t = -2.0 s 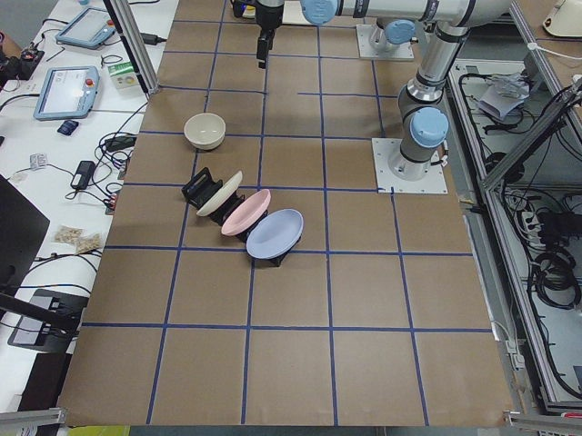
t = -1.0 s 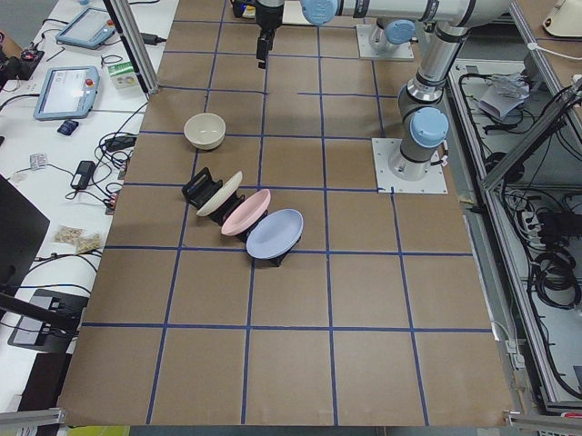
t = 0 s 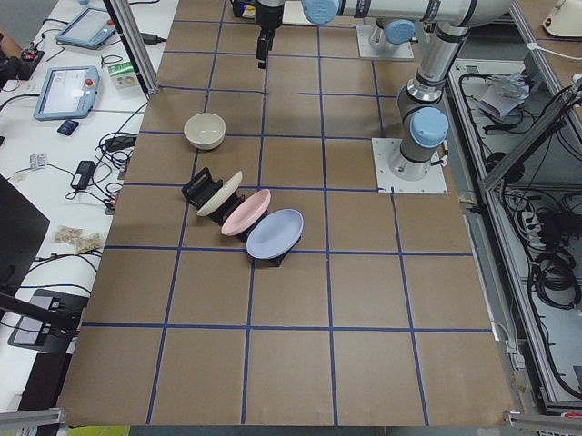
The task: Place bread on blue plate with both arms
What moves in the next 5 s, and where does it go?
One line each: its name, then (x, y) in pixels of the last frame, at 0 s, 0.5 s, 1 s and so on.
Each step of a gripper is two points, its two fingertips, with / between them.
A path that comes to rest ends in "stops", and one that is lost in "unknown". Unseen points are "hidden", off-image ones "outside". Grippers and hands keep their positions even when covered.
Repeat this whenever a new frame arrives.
right gripper: (262, 68)/(262, 63) (272, 114)/(275, 108) (281, 160)/(289, 153) (290, 199)/(299, 191) (297, 231)/(306, 224) (304, 262)/(313, 256) (302, 263)/(310, 257) (298, 262)/(307, 255) (299, 258)/(306, 254) (300, 255)/(305, 253) (307, 257)/(311, 255)

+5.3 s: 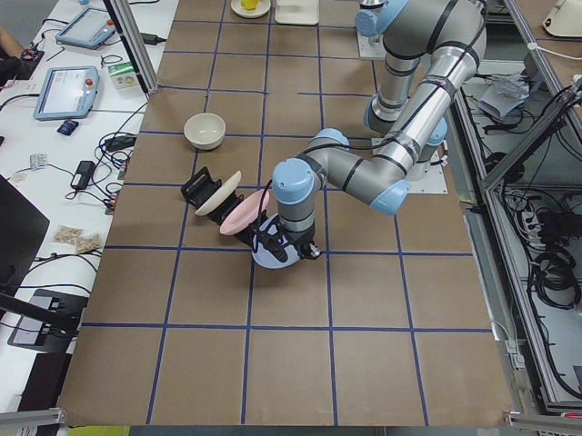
blue plate: (277, 240) (279, 182) (275, 141) (268, 111) (262, 84) (264, 87) stops
yellow ridged bread: hidden hidden hidden hidden (282, 4) (282, 8) (279, 15) (272, 26) (266, 50) (265, 66) (267, 77)
left gripper: outside outside outside outside (280, 6)/(280, 1) (280, 10)/(280, 5) (277, 17)/(277, 12) (270, 28)/(270, 23) (264, 52)/(264, 47) (263, 69)/(263, 63) (265, 80)/(265, 74)
right gripper: (311, 259)/(316, 256) (322, 207)/(327, 204) (311, 168)/(315, 165) (286, 137)/(289, 135) (262, 108)/(264, 106) (261, 109)/(263, 107) (258, 110)/(259, 107) (251, 109)/(253, 104) (243, 98)/(244, 92) (249, 86)/(249, 80) (265, 73)/(265, 68)

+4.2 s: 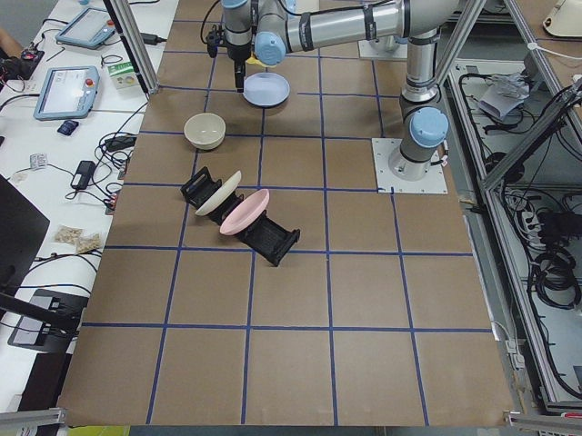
yellow ridged bread: (264, 60) (266, 71) (268, 82) (269, 87) stops
left gripper: (262, 63)/(262, 57) (264, 73)/(264, 68) (265, 84)/(265, 79) (263, 84)/(263, 79) (257, 73)/(257, 67) (256, 50)/(256, 45) (259, 20)/(259, 15) stops
right gripper: (240, 93)/(240, 87) (256, 80)/(256, 75) (272, 68)/(272, 63) (281, 63)/(281, 58) (284, 67)/(284, 61) (285, 68)/(285, 63) (284, 68)/(285, 63) stops

